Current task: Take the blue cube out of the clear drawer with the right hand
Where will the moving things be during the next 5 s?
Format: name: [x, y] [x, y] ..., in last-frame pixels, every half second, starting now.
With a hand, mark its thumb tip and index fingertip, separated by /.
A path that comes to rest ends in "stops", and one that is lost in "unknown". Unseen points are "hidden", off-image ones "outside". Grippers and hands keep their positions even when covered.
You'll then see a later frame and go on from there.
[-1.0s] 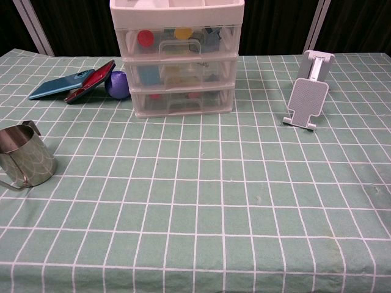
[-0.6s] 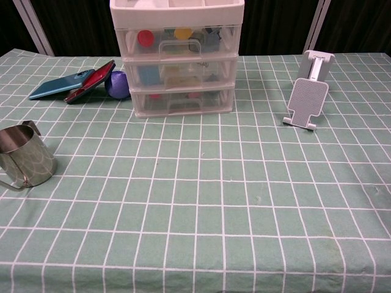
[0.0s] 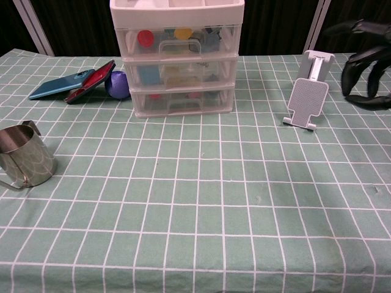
light blue cube: [148, 74] [148, 74] [148, 74] [146, 73] [144, 76] [142, 84] [142, 90] [142, 90] [142, 90] [142, 104] [144, 117]
clear plastic drawer: [180, 69] [180, 69] [180, 69] [178, 68] [176, 71] [176, 78] [177, 84] [177, 84] [177, 84] [179, 95] [183, 106]
white plastic drawer cabinet: [180, 53] [180, 53] [180, 53] [177, 52] [175, 54] [174, 58] stops
black and silver robot hand: [346, 98]/[324, 32] [238, 106]/[225, 81] [183, 101]/[176, 84] [171, 99]/[165, 82] [170, 100]/[162, 86] [175, 113]/[162, 99] [186, 119]/[168, 101] [204, 103]/[182, 74] [211, 101]/[189, 82] [218, 112]/[195, 101] [231, 128]/[202, 93]

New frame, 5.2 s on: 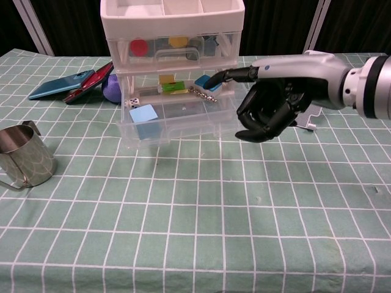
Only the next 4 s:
light blue cube: [145, 121] [145, 121] [145, 121] [145, 121] [143, 119] [153, 97] [209, 101] [257, 162] [246, 184]
black and silver robot hand: [236, 135]/[205, 87] [201, 89]/[177, 65] [169, 102]/[148, 80] [154, 120]/[133, 94] [153, 121]/[137, 99] [163, 103]/[150, 81] [220, 109]/[205, 83] [273, 164]/[245, 131] [268, 176]/[222, 129]

